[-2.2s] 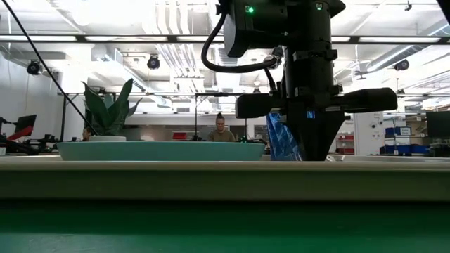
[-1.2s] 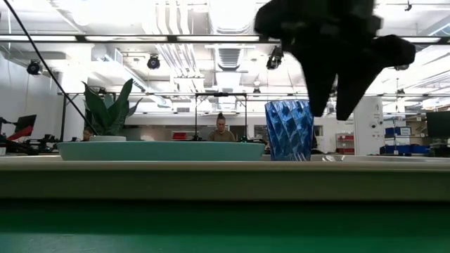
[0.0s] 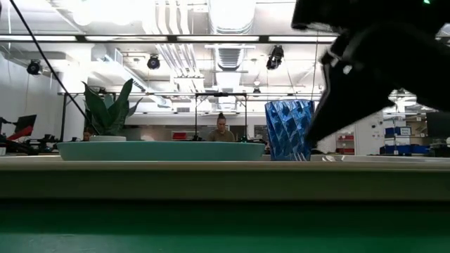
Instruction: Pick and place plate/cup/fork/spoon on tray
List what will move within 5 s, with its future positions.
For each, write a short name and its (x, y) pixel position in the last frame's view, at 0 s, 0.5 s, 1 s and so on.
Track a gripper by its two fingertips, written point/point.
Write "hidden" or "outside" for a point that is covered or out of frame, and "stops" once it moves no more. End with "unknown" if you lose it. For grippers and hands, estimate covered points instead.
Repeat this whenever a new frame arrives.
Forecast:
right gripper: (306, 140)/(310, 143) (290, 69)/(295, 74) (277, 57)/(280, 60) (278, 105)/(281, 109) (282, 103)/(285, 107) (285, 108)/(284, 112) (301, 107)/(305, 111) (315, 138)/(320, 143) (317, 150)/(323, 155) (311, 149)/(316, 154) (308, 157)/(313, 160)

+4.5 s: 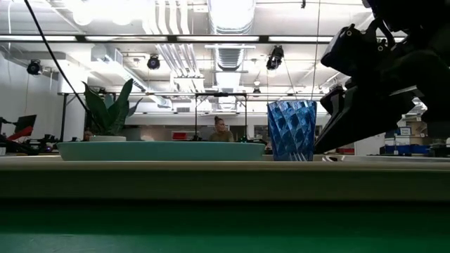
right gripper: (311, 149)/(316, 154) (308, 157)/(313, 160) (306, 158)/(311, 163) (316, 160)/(322, 163) (319, 160)/(325, 164) (329, 155)/(335, 159) (342, 148)/(347, 152) (336, 155)/(340, 160) (338, 160)/(347, 164) (338, 158)/(344, 163) (336, 121)/(340, 125)

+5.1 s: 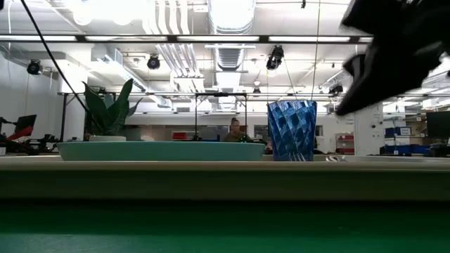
left gripper: outside outside (135, 7)/(134, 4) (117, 25)/(115, 23) (107, 41)/(105, 39) (109, 53)/(109, 51) (112, 63)/(111, 61) stops
right gripper: (335, 112)/(340, 115) (300, 8)/(302, 12) (300, 28)/(302, 32) (324, 38)/(326, 41) (342, 45)/(343, 47) (349, 46)/(350, 48) (354, 49)/(355, 52) (350, 60)/(352, 63) stops

